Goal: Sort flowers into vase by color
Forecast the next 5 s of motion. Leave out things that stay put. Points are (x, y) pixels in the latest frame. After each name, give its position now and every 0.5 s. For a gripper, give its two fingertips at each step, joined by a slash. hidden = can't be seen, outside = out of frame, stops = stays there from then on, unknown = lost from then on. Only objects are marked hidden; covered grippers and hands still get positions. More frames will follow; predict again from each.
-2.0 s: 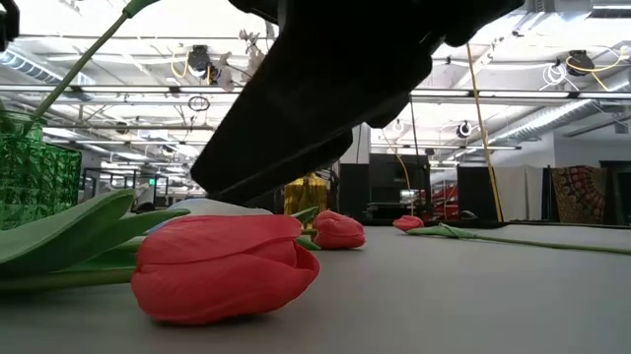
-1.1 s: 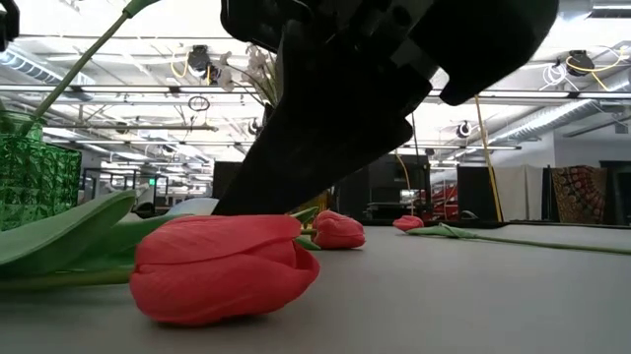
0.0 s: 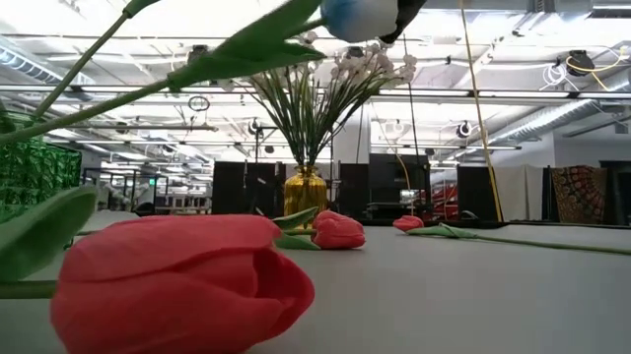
blue and white tulip: (246, 54) (256, 66) (213, 45) (177, 42) (166, 42) hidden hidden hidden hidden (83, 38) (46, 38)
red tulip: (153, 275) (153, 275) (153, 275) (153, 275) (149, 276) (129, 278) (113, 280) stops
robot's left gripper: outside outside outside (174, 1)/outside (173, 67)/(153, 31) (177, 52)/(175, 48) outside outside outside outside outside
robot's right gripper: outside/(352, 21) (382, 15)/(366, 41) outside outside outside outside outside outside outside stops

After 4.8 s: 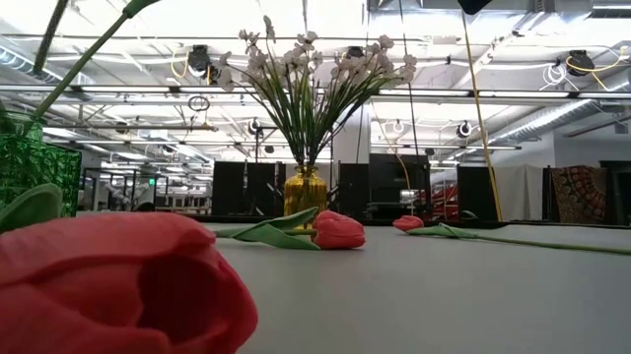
blue and white tulip: (51, 35) (37, 41) (36, 54) (45, 60) (53, 67) stops
red tulip: (289, 232) (289, 232) (289, 232) (289, 232) (289, 232) (289, 232) (289, 232) (291, 234) (299, 233) (299, 233) (301, 227)
robot's right gripper: outside outside outside outside outside outside (315, 166)/(318, 171) (320, 225)/(324, 224) (343, 236)/(334, 228) (346, 252)/(333, 240) (345, 233)/(337, 228)

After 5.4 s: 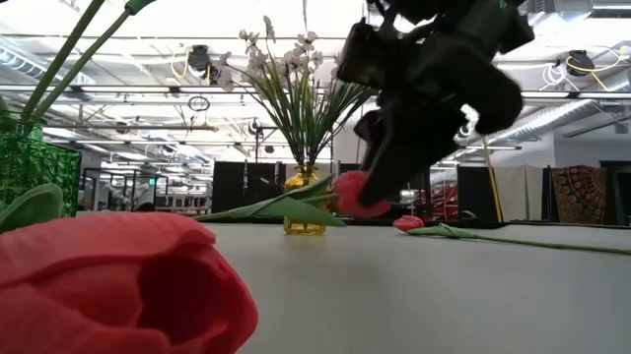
red tulip: (310, 204) (368, 90) (406, 72) (437, 78) (446, 85) (448, 91) (442, 92) (433, 81) (437, 64) (457, 53) hidden
robot's right gripper: (361, 201)/(353, 201) (440, 50)/(425, 67) outside outside outside outside outside outside outside outside outside

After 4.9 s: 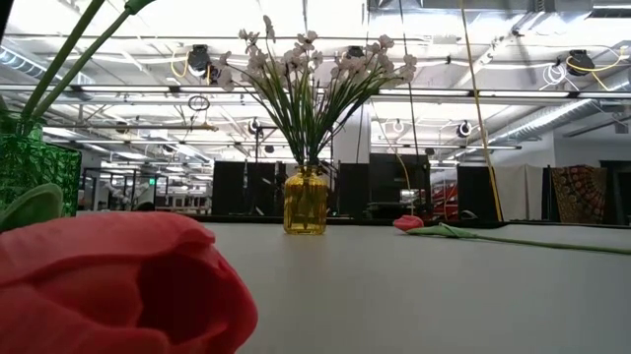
blue and white tulip: (54, 69) (54, 69) (54, 69) (54, 69) (54, 69) (54, 69) (54, 69) (54, 69) (60, 70) (70, 72) (70, 72)
red tulip: (113, 280) (113, 280) (113, 280) (113, 280) (113, 280) (113, 280) (113, 280) (113, 280) (147, 263) (232, 235) hidden
robot's left gripper: outside outside outside outside outside outside (12, 118)/outside (12, 260)/outside (12, 290)/outside (93, 249)/(87, 251) outside

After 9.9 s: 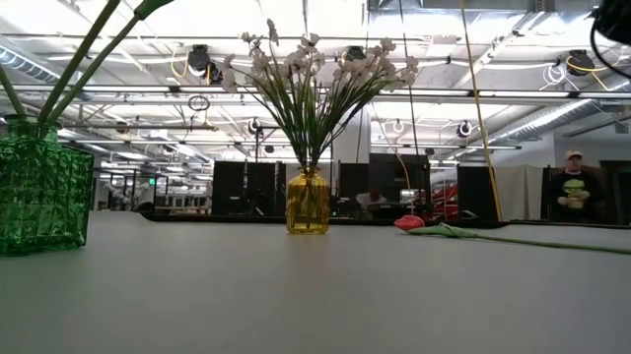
blue and white tulip: (70, 72) (70, 72) (70, 72) (70, 72) (70, 72) (70, 72) (66, 72) (59, 72) (59, 72) (47, 72) (34, 72)
red tulip: hidden hidden hidden hidden hidden hidden hidden hidden (441, 121) (319, 225) (317, 225)
red tulip: hidden hidden hidden hidden hidden hidden hidden hidden (460, 120) (332, 225) (331, 225)
robot's right gripper: outside outside outside outside outside (590, 6)/(581, 32) (534, 98)/(538, 108) (493, 154)/(501, 161) (511, 159)/(516, 165) (525, 152)/(530, 162) (498, 169)/(498, 179)

